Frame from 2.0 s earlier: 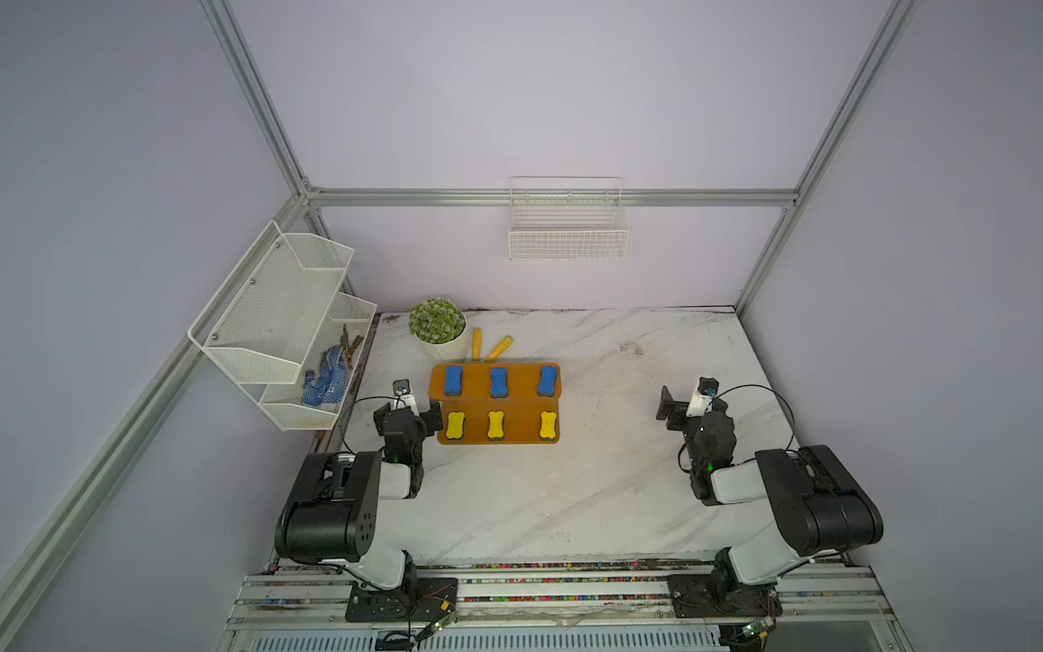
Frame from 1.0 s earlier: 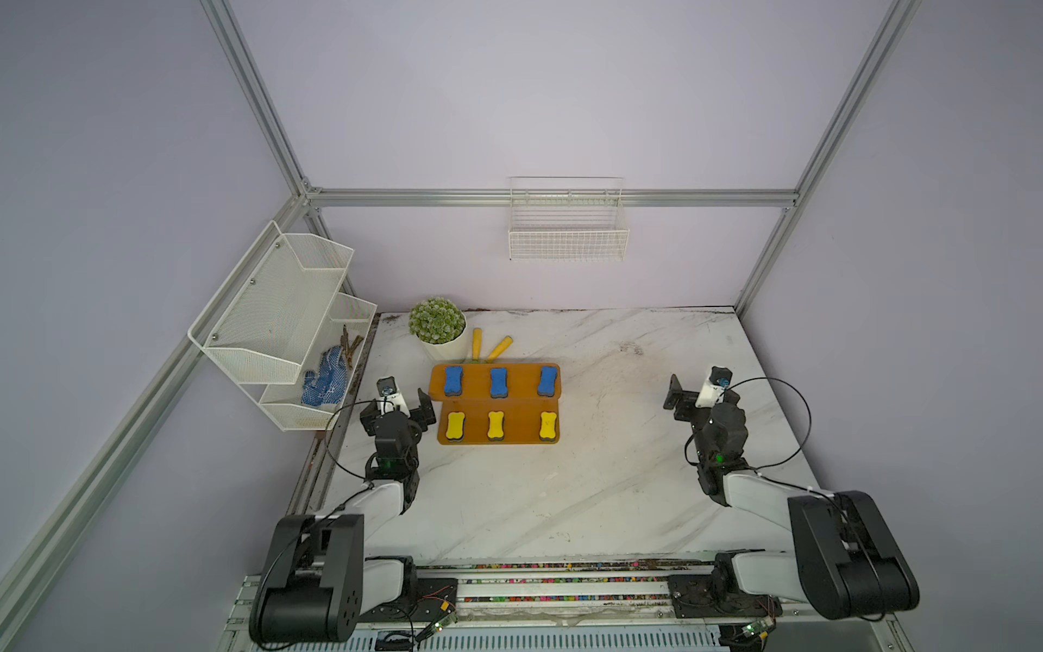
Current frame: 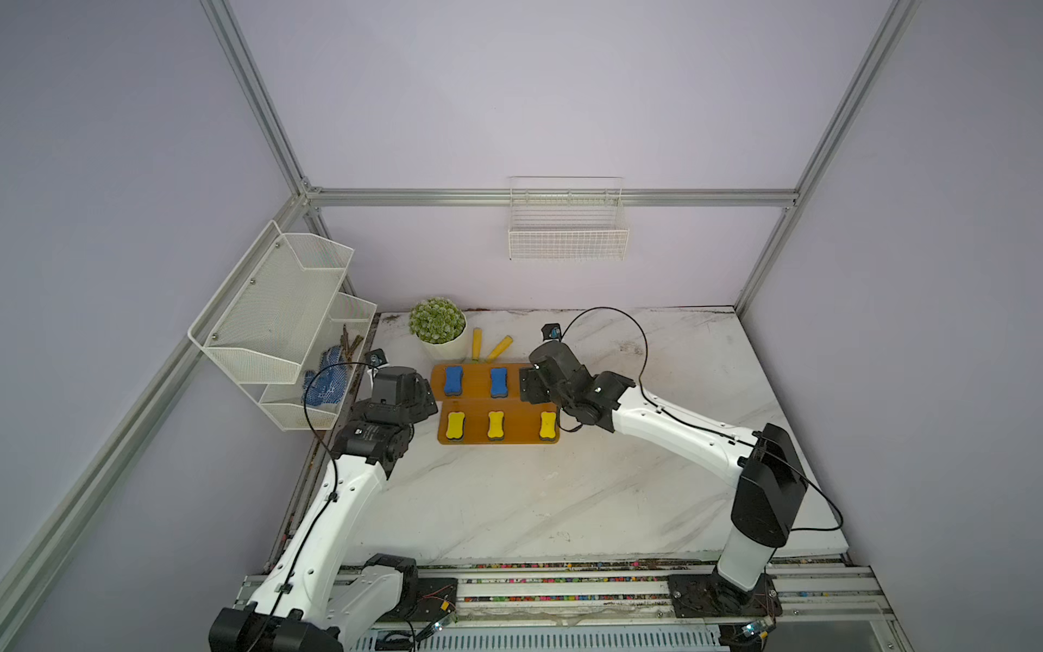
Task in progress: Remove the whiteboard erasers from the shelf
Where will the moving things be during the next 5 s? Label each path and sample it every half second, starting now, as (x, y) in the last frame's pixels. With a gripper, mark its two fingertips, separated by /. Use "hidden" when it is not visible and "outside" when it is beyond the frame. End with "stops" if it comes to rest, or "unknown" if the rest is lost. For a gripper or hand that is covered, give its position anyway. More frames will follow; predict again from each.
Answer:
robot's left gripper: (374, 406)/(419, 390) (388, 407)/(433, 393) (389, 407)/(434, 393) (388, 407)/(432, 393) (386, 407)/(431, 393) (386, 407)/(430, 393) (386, 407)/(430, 392) (390, 406)/(433, 393) (404, 397)/(448, 388) stops
robot's right gripper: (521, 374)/(555, 371) (528, 375)/(559, 371) (531, 379)/(555, 376) (536, 377)/(556, 374) (533, 377)/(559, 374) (537, 376)/(559, 373) (540, 377)/(558, 375) (561, 373)/(574, 372) (622, 451)/(634, 451) (625, 465)/(639, 465) (622, 460)/(641, 460)

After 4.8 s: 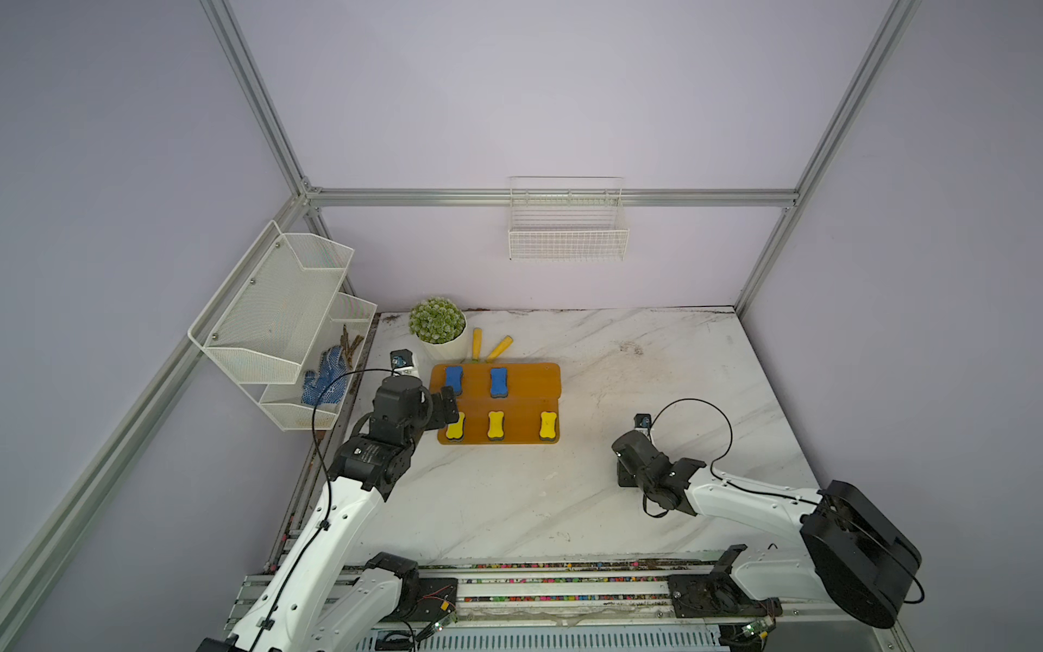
robot's left gripper: (404, 397)/(450, 390) (401, 398)/(447, 391) (401, 398)/(447, 391) (400, 398)/(447, 391) (400, 398)/(447, 391) (401, 392)/(446, 383) (479, 378)/(513, 374) (488, 378)/(516, 376) (489, 379)/(514, 378) (493, 380)/(504, 380) (557, 396)/(568, 396)
robot's right gripper: (624, 460)/(642, 460) (619, 450)/(640, 450) (603, 465)/(619, 464) (609, 463)/(625, 463) (607, 462)/(622, 462) (564, 412)/(577, 412) (603, 397)/(617, 399) (627, 402)/(640, 405) (627, 401)/(640, 404) (629, 402)/(641, 404) (671, 394)/(682, 400)

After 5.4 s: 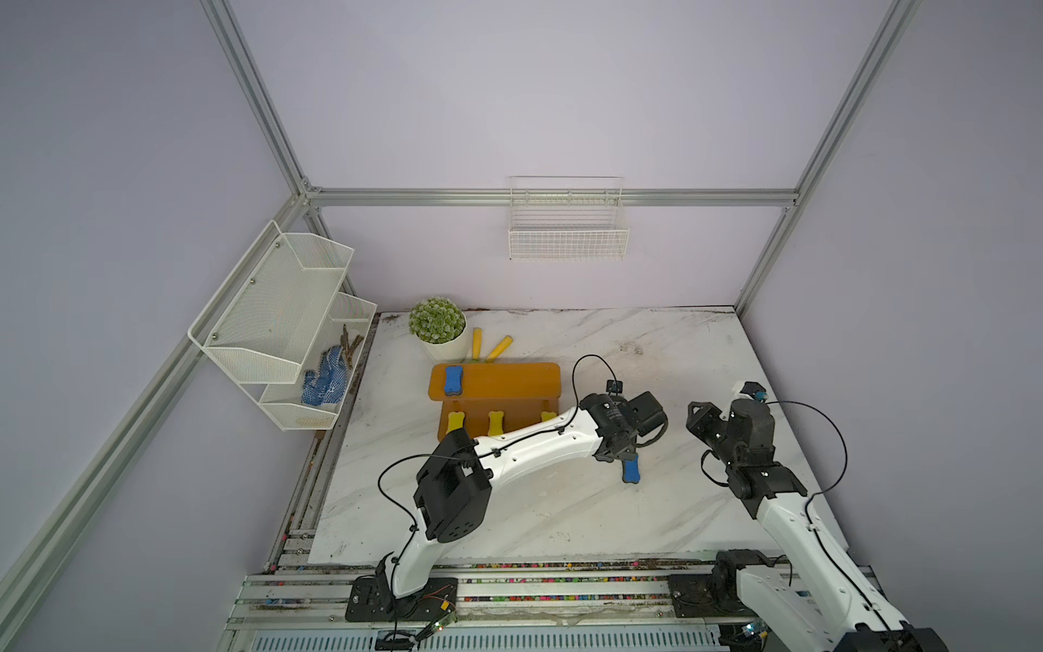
robot's left gripper: (602, 440)/(613, 441) (595, 453)/(605, 454) (591, 460)/(601, 461) (591, 461)/(601, 462) (586, 461)/(605, 463) (589, 446)/(611, 449) (514, 370)/(539, 371) (431, 369)/(456, 369) (444, 377)/(467, 376) stops
robot's right gripper: (691, 404)/(700, 411) (692, 401)/(700, 408) (691, 402)/(699, 409) (691, 401)/(699, 408) (690, 400)/(698, 407) (681, 404)/(688, 410) (651, 409)/(659, 413) (644, 407)/(652, 410) stops

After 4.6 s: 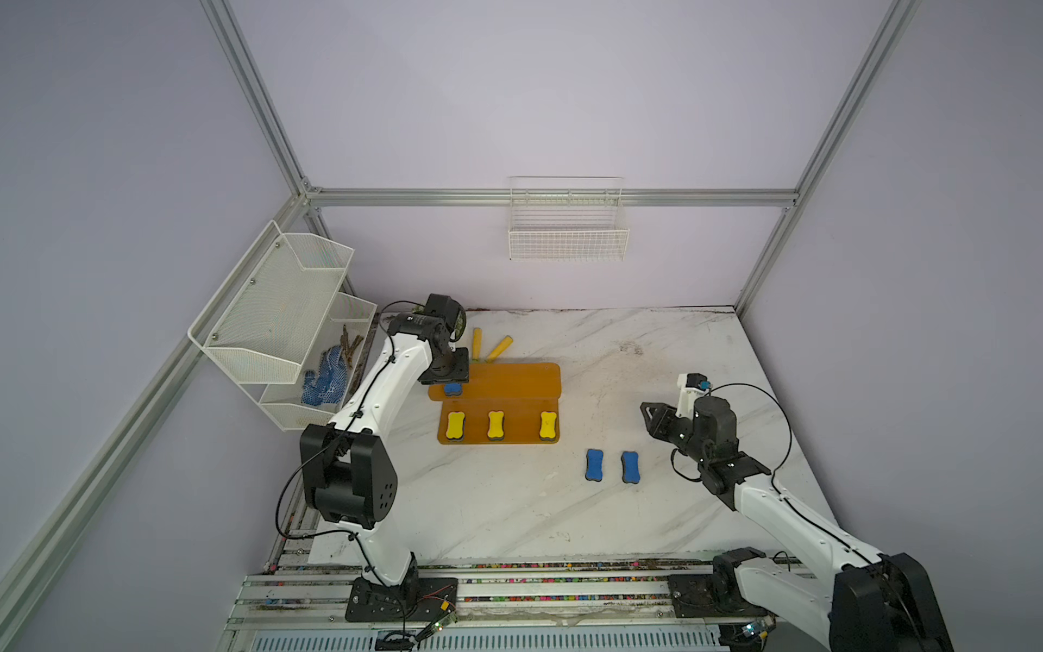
robot's left gripper: (442, 378)/(464, 377) (444, 380)/(464, 379) (445, 383)/(464, 381) (454, 378)/(465, 377) (525, 387)/(537, 387) (572, 428)/(584, 430) (564, 452)/(575, 454) (564, 458)/(575, 459) stops

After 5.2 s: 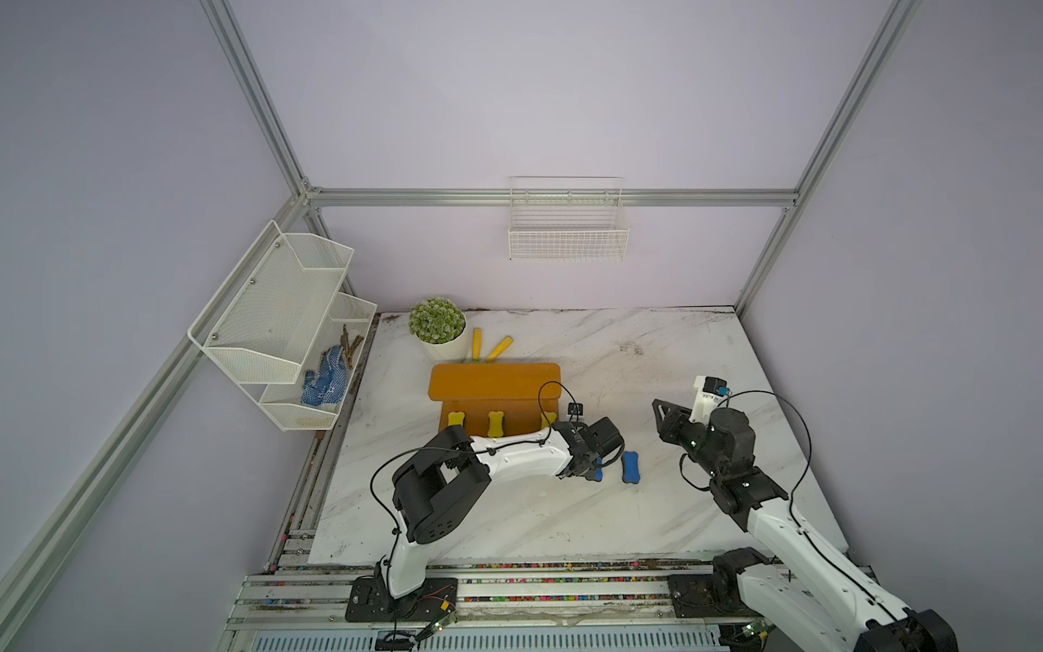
robot's left gripper: (561, 457)/(580, 459) (553, 434)/(574, 435) (457, 383)/(484, 379) (439, 404)/(467, 400) stops
robot's right gripper: (654, 402)/(662, 404) (644, 406)/(651, 407) (573, 418)/(582, 418) (538, 423)/(552, 424) (537, 433)/(559, 432) (538, 430)/(560, 429) (538, 429)/(559, 427) (538, 430)/(558, 428) (541, 427)/(556, 425) (543, 423)/(556, 421) (555, 432)/(569, 431)

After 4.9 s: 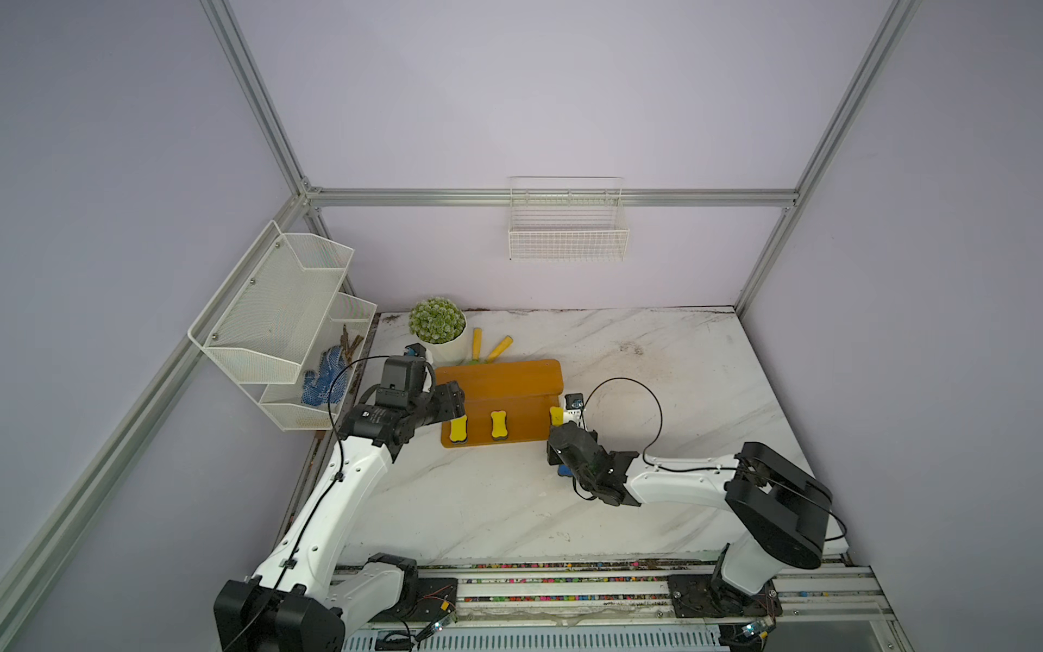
yellow whiteboard eraser: (557, 419) (605, 461) (635, 494) (636, 510) hidden hidden hidden (637, 520) stops
robot's left gripper: (434, 402)/(463, 395) (458, 388)/(490, 385) (464, 379)/(496, 376) (463, 376)/(496, 373) (457, 381)/(489, 376) (454, 378)/(486, 373) (434, 384)/(468, 378) (411, 393)/(443, 381) (413, 408)/(445, 395) stops
robot's right gripper: (551, 427)/(564, 426) (600, 467)/(614, 467) (630, 505)/(643, 506) (629, 516)/(642, 517) (627, 519)/(646, 521) (625, 509)/(646, 510) (578, 488)/(598, 484) (510, 458)/(529, 451) (491, 445)/(511, 439) (489, 433)/(510, 427) (487, 430)/(508, 424)

